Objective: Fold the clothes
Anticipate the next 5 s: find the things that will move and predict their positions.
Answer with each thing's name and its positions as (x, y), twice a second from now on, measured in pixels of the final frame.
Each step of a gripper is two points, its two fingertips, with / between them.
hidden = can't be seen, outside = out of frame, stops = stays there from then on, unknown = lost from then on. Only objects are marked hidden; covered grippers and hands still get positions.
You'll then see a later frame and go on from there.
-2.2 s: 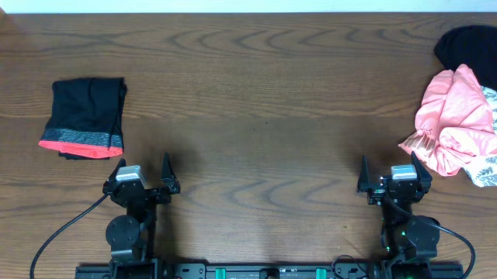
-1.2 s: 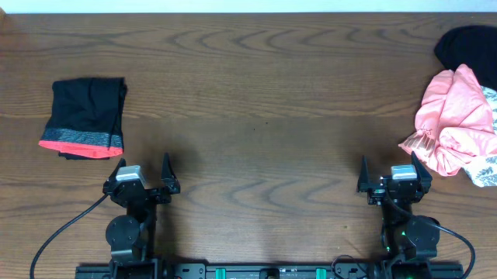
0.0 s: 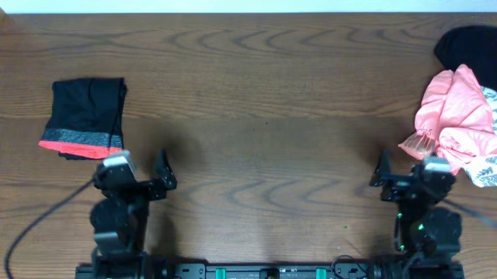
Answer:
pink T-shirt with metallic print: (458, 122) (458, 122) (458, 122) (457, 120) (456, 118) (455, 116) (452, 100) (449, 87) hidden (452, 123) (462, 135)
robot's left gripper: (121, 155)/(162, 148) (122, 138)/(164, 131) (129, 137)/(170, 131) stops
robot's right gripper: (384, 149)/(430, 153) (391, 126)/(438, 130) (418, 119)/(460, 129) (434, 137)/(440, 138) (474, 102)/(474, 102) outside outside outside outside outside outside

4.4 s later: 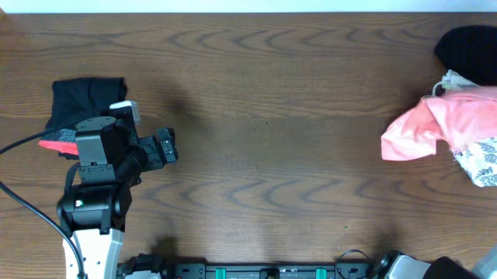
pink T-shirt with metallic print: (450, 121) (460, 133) (458, 116) (372, 103) (306, 100) (298, 99) (298, 99) (298, 99) (300, 99) (388, 51) (412, 70)
robot's right gripper: outside outside outside (340, 32)/(340, 32) (320, 63)/(346, 50) (347, 69)/(373, 67) (313, 78)/(335, 77) (318, 78)/(339, 79) (333, 77)/(333, 77) outside outside

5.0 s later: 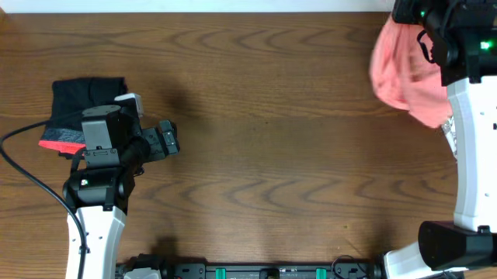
pink T-shirt with metallic print: (412, 70) (402, 68) (412, 81) (353, 90) (338, 92) stops
robot's left gripper: (135, 133)/(174, 125) (135, 133)/(174, 125) (135, 133)/(174, 125) (135, 133)/(174, 126) (138, 127)/(176, 120) (192, 112)/(224, 115) (217, 135)/(245, 138) (214, 120)/(243, 124) (213, 124)/(244, 128) (223, 121)/(248, 125) (236, 122)/(237, 122)
robot's right gripper: outside outside outside (248, 65)/(252, 63) (274, 63)/(306, 51) (389, 77)/(426, 88) (389, 111)/(419, 125) (388, 117)/(414, 130) (390, 120)/(416, 134) stops

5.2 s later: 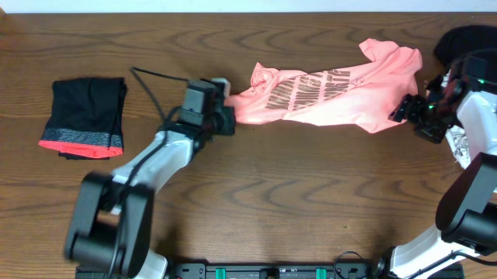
pink T-shirt with metallic print: (340, 91) (335, 92) (330, 93) (330, 93) (330, 92) (328, 90) (326, 100) (328, 89) (331, 71) (332, 58) (321, 83)
robot's left gripper: (231, 112)/(232, 112) (219, 92)/(219, 92) (217, 93)/(218, 93) (217, 93)/(218, 93) (214, 91)/(214, 91) (203, 78)/(204, 78) (190, 85)/(191, 85) (171, 79)/(172, 80) (190, 26)/(190, 26) (179, 36)/(179, 36) (185, 100)/(186, 100)
robot's right gripper: (392, 117)/(415, 132) (400, 116)/(417, 128) (390, 124)/(406, 132) (382, 117)/(398, 124) (385, 124)/(385, 124) (459, 56)/(459, 56) (468, 58)/(468, 58) outside (464, 13)/(464, 13) (460, 10)/(460, 10) (432, 101)/(432, 101)

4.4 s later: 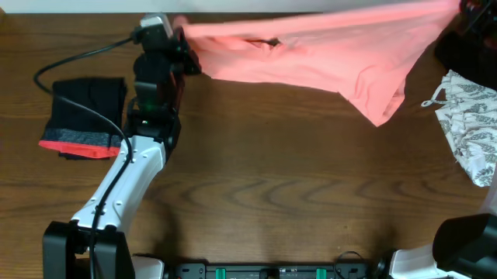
pink T-shirt with metallic print: (334, 54) (322, 80) (311, 105) (299, 130) (299, 137) (299, 144) stops
robot's left gripper: (176, 26)/(177, 26) (186, 93)/(186, 93) (181, 143)/(182, 143) (177, 159)/(179, 159) (172, 162)/(181, 161) (172, 153)/(184, 151) (158, 84)/(181, 80) (167, 95)/(185, 90) (171, 94)/(189, 89) (178, 99)/(185, 97) (185, 99)/(186, 99)
robot's right gripper: (464, 1)/(464, 1) (432, 89)/(432, 89) (428, 141)/(428, 141) (408, 179)/(408, 179) (408, 180)/(408, 180) (402, 174)/(415, 180) (396, 100)/(418, 111) (397, 89)/(421, 98) (396, 92)/(420, 102) (396, 93)/(419, 103) (406, 92)/(421, 99)

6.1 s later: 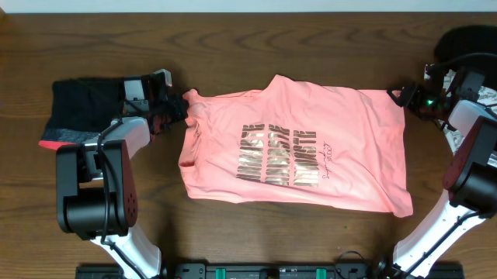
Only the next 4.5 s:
pink T-shirt with metallic print: (299, 146) (299, 146) (304, 138) (307, 129) (304, 142) (303, 147) stops
robot's left gripper: (186, 103)/(186, 102) (186, 102)/(186, 102) (179, 85)/(179, 85) (177, 91)/(178, 91) (163, 114)/(164, 114) (165, 127)/(166, 127) (163, 131)/(167, 129) (162, 138)/(169, 133) (171, 129)/(175, 127) (198, 124)/(201, 124)
robot's right gripper: (390, 90)/(400, 97) (386, 96)/(386, 96) (415, 78)/(415, 78) (423, 73)/(423, 73) (436, 118)/(436, 118) (439, 125)/(439, 125) (439, 124)/(443, 129) (437, 122)/(437, 122) (399, 118)/(399, 118) (382, 132)/(382, 132)

